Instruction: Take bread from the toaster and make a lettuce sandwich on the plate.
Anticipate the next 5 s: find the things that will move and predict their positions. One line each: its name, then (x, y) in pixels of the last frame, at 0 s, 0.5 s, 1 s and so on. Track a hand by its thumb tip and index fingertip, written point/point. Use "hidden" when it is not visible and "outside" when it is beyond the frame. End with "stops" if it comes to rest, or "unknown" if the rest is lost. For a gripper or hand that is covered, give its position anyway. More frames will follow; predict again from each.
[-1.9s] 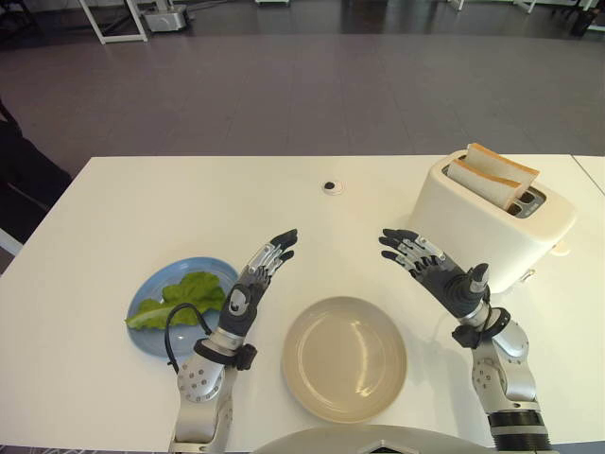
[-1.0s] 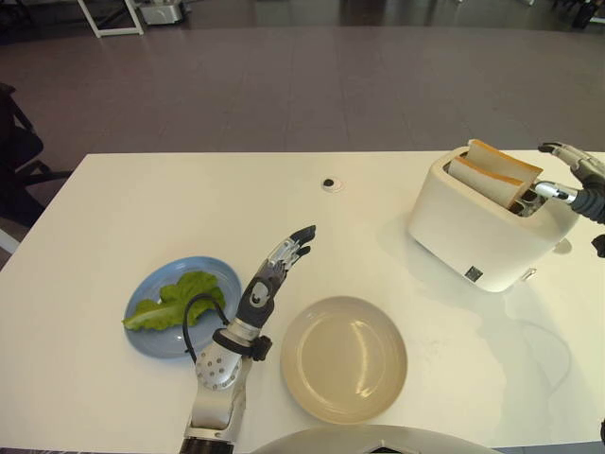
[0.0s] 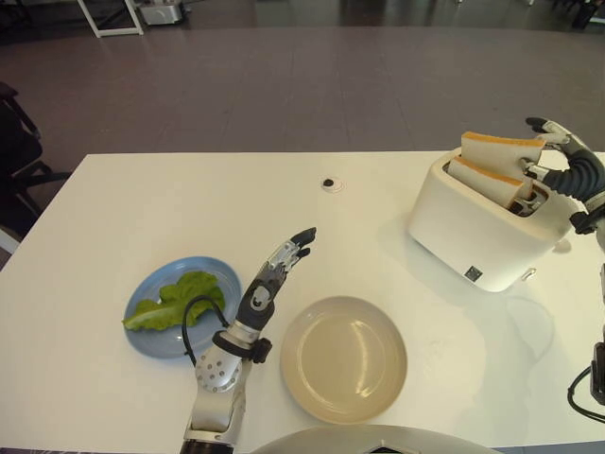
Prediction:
white bread slice: (497, 169) (436, 197) (352, 365) (354, 348) (354, 340) stops
green lettuce leaf: (180, 302) (180, 302) (180, 302) (182, 300) (181, 301) (183, 302) (189, 304) (205, 307) (215, 309) stops
blue plate: (183, 306) (183, 306) (183, 306) (184, 306) (183, 306) (185, 307) (189, 308) (197, 315) (203, 319) stops
beige plate: (344, 359) (344, 359) (348, 364) (352, 351) (354, 345) stops
hand on the left: (259, 298)/(316, 229) (233, 300)/(290, 213) (256, 300)/(268, 225) (203, 314)/(193, 258) (163, 330)/(152, 292) (151, 337)/(149, 306) (150, 335)/(155, 307) (173, 345)/(168, 307) (194, 342)/(183, 297) (201, 328)/(193, 288) (192, 330)/(191, 302)
hand on the right: (522, 164)/(535, 139) (467, 171)/(448, 142) (355, 334)/(341, 306) (391, 289)/(352, 263) (409, 271)/(360, 243) (410, 271)/(362, 242) (407, 272)/(361, 243) stops

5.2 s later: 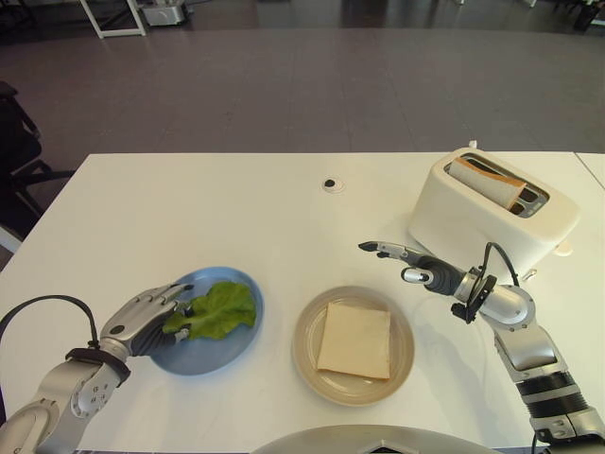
white bread slice: (481, 196) (481, 196) (481, 196) (481, 196) (481, 196) (481, 196) (481, 196) (501, 170) (484, 191) (402, 296) (362, 334)
green lettuce leaf: (216, 311) (217, 319) (248, 312) (337, 326) (359, 332) stops
hand on the left: (188, 331)/(190, 307) (186, 330)/(190, 307) (213, 316)/(219, 292) (303, 324)/(311, 300) (339, 344)/(340, 297) (325, 332)/(330, 275) (303, 312)/(314, 249) (300, 310)/(310, 246) (301, 312)/(307, 244) (316, 329)/(320, 249) (342, 358)/(346, 267)
hand on the right: (403, 274)/(359, 246) (402, 273)/(360, 244) (407, 268)/(365, 240) (408, 260)/(368, 233) (405, 260)/(365, 233) (443, 235)/(424, 204) (492, 203)/(499, 168) (525, 170)/(533, 141) (512, 171)/(510, 145) (415, 265)/(396, 243) (368, 306)/(356, 283)

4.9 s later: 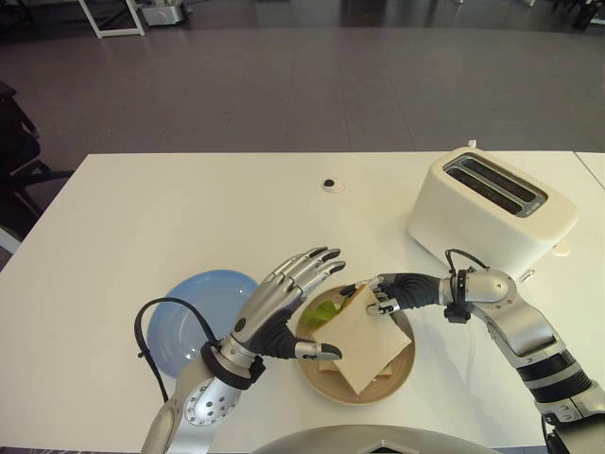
white bread slice: (357, 339) (357, 339) (359, 338) (365, 338) (373, 339) (382, 340) (387, 340) (384, 340) (383, 339) (370, 325) (347, 289)
white bread slice: (362, 338) (363, 321) (355, 340) (359, 340) (367, 335) (375, 330) (380, 327) (378, 325) (377, 322) (364, 308) (339, 271)
green lettuce leaf: (356, 330) (356, 330) (358, 330) (364, 329) (370, 329) (376, 328) (380, 328) (378, 327) (377, 325) (364, 313) (340, 277)
beige plate: (354, 344) (354, 344) (356, 344) (362, 343) (373, 344) (383, 345) (389, 345) (388, 344) (387, 344) (372, 330) (346, 292)
hand on the left: (341, 355)/(345, 264) (345, 372)/(352, 278) (339, 390)/(353, 289) (341, 412)/(356, 316) (346, 417)/(364, 331) (350, 422)/(372, 345) (349, 427)/(376, 358) (351, 424)/(373, 352) (332, 424)/(354, 341) (317, 410)/(328, 394) (320, 366)/(333, 346)
hand on the right: (368, 310)/(355, 288) (371, 289)/(359, 265) (352, 308)/(341, 283) (351, 307)/(336, 286) (349, 305)/(336, 287) (348, 304)/(336, 287) (340, 218)/(317, 215) (506, 296)/(419, 278) (526, 423)/(509, 401) (444, 420)/(424, 400) (393, 365)/(378, 343)

